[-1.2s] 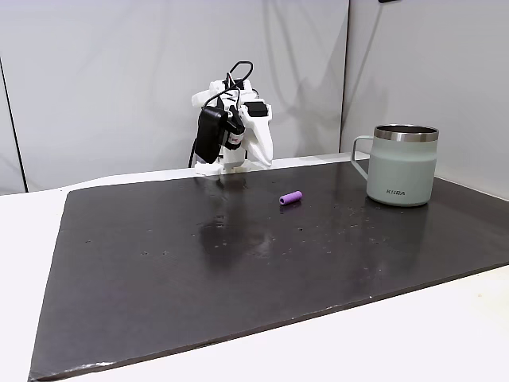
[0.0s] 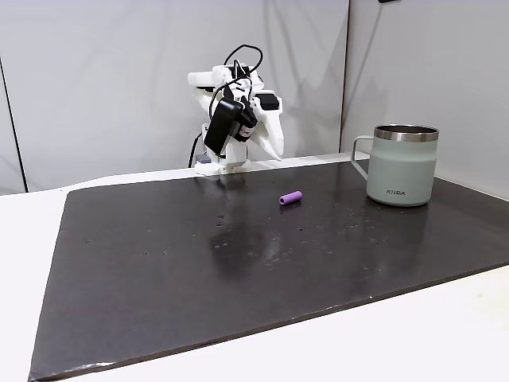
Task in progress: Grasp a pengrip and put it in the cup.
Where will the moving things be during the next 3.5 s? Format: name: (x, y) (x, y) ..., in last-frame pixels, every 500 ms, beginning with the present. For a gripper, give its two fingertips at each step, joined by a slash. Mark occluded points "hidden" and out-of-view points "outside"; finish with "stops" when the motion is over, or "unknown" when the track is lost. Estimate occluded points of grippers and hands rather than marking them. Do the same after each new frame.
purple pen grip: (291, 197) (291, 197) (291, 197) (290, 197) (287, 187) (300, 156) (339, 137) (378, 118)
white robot gripper: (281, 160)/(278, 159) (287, 174)/(280, 173) (293, 187)/(282, 187) (296, 198)/(284, 197) (291, 188)/(285, 186) (305, 158)/(297, 155) (344, 138)/(336, 136) (383, 118)/(374, 117)

